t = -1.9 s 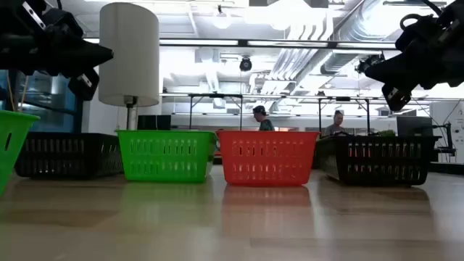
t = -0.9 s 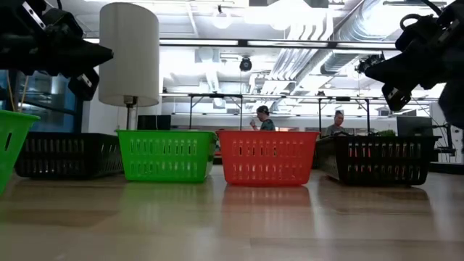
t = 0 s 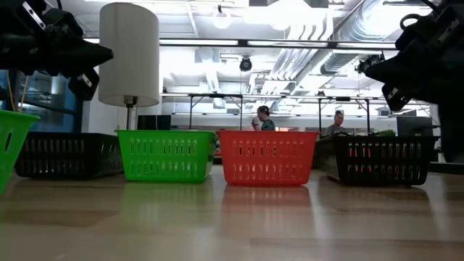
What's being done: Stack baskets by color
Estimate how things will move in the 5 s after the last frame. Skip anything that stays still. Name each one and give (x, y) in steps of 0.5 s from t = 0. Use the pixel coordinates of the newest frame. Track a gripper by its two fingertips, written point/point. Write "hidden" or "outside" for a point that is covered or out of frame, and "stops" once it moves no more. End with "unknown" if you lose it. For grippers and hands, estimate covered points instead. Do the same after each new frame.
robot's left gripper: (112, 55)/(112, 55) (112, 55)/(112, 55) (112, 55)/(112, 55) (112, 55)/(112, 55) (112, 55)/(112, 55) (119, 53)/(119, 53) outside outside outside outside outside
robot's right gripper: (364, 76)/(364, 76) (364, 76)/(364, 76) (364, 76)/(364, 76) (364, 76)/(364, 76) (361, 75)/(361, 75) (356, 62)/(356, 62) (356, 17)/(356, 17) (324, 33)/(324, 33) (323, 54)/(324, 54) (363, 101)/(379, 100) (376, 141)/(398, 141)

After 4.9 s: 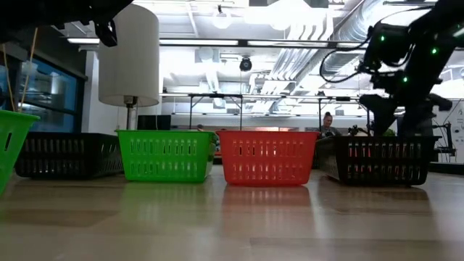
red plastic basket: (377, 155) (377, 155) (377, 155) (377, 155) (376, 145) (340, 87) (315, 45) (301, 31) (284, 46) (274, 86) (273, 106)
robot's left gripper: outside (140, 7)/(140, 7) (140, 21)/(140, 21) (140, 28)/(140, 28) (140, 29)/(140, 29) (140, 17)/(140, 16) (145, 13)/(144, 13) stops
robot's right gripper: (376, 137)/(398, 136) (378, 147)/(400, 148) (381, 147)/(395, 147) (377, 155)/(390, 155) (380, 146)/(381, 146) (343, 87)/(343, 87) (316, 47)/(316, 47) (309, 46)/(309, 46) (268, 43)/(268, 43) (241, 98)/(241, 98) (243, 112)/(243, 112)

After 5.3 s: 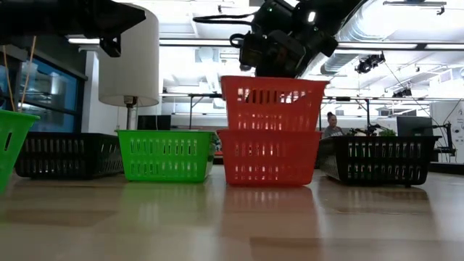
red plastic basket: (273, 106) (276, 111) (272, 130) (270, 141) (270, 144) (270, 150) stops
robot's left gripper: (145, 14)/(145, 14) (145, 14)/(145, 14) (145, 14)/(145, 14) (145, 18)/(145, 18) (145, 17)/(145, 17) (146, 18)/(146, 18) (146, 20)/(146, 20) (146, 21)/(146, 21) (146, 21)/(146, 21) (146, 21)/(146, 21) (148, 26)/(144, 19)
robot's right gripper: (243, 112)/(243, 112) (244, 113)/(244, 113) (243, 102)/(241, 113) (250, 76)/(245, 84) (244, 90)/(244, 90) (250, 106)/(250, 106) (283, 73)/(283, 73) (296, 31)/(296, 31) (296, 39)/(296, 39) (297, 45)/(297, 45) (297, 45)/(297, 45)

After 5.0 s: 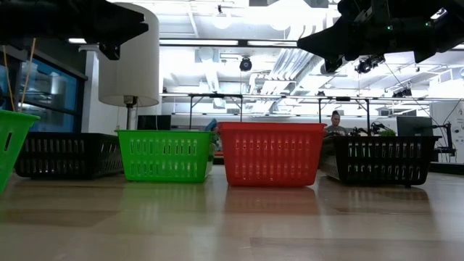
red plastic basket: hidden hidden hidden hidden hidden hidden hidden hidden (148, 6) (168, 13) (175, 17)
robot's left gripper: (148, 26)/(144, 19) (150, 30)/(142, 13) (99, 41)/(74, 14) outside outside outside outside outside (156, 1)/(156, 1) (178, 28)/(178, 28) (181, 31)/(181, 31)

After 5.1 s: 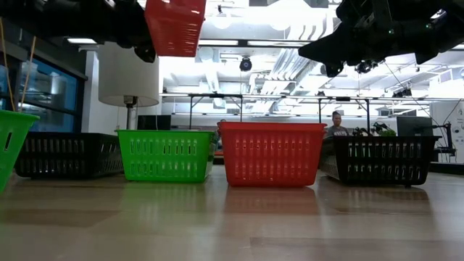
red plastic basket: (270, 158) (270, 158) (265, 158) (241, 157) stops
red plastic basket: (270, 152) (270, 152) (265, 152) (241, 152) stops
red plastic basket: (176, 17) (218, 35) (258, 80) (242, 118) stops
green plastic basket: (166, 156) (166, 156) (162, 156) (146, 154) stops
robot's left gripper: (181, 32)/(181, 32) (211, 51)/(211, 51) (239, 93)/(239, 93) (230, 130)/(230, 130) (229, 131)/(229, 130) (227, 112)/(224, 109) (225, 66)/(224, 58) (190, 11)/outside (187, 5)/outside outside outside
robot's right gripper: (298, 53)/(298, 53) (295, 22)/(295, 22) (296, 18)/(296, 18) (295, 20)/(295, 20) (295, 20)/(295, 20) (295, 26)/(295, 26) (295, 24)/(295, 24) (295, 25)/(295, 25) (295, 26)/(295, 26) (296, 32)/(296, 32) (277, 48)/(277, 48)

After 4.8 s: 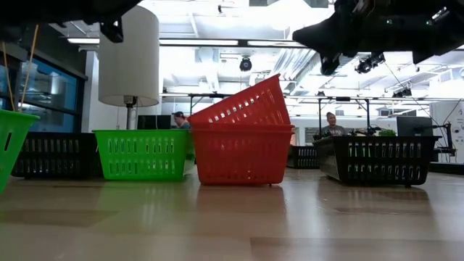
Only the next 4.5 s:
red plastic basket: (242, 118) (242, 118) (242, 129) (241, 144) stops
black plastic basket: (376, 160) (376, 160) (376, 160) (376, 160) (376, 160) (376, 160) (376, 160) (379, 160) (392, 161) (405, 161)
robot's left gripper: outside outside outside (144, 13)/(144, 13) (144, 18)/(144, 18) stops
robot's right gripper: (291, 38)/(291, 38) (250, 70)/(250, 70) (255, 103)/(255, 103) (263, 57)/(263, 57) (308, 45)/(308, 45) (308, 45)/(308, 45) (329, 105)/(331, 111) (383, 121)/(398, 129) (382, 157)/(399, 166) (383, 161)/(384, 162)

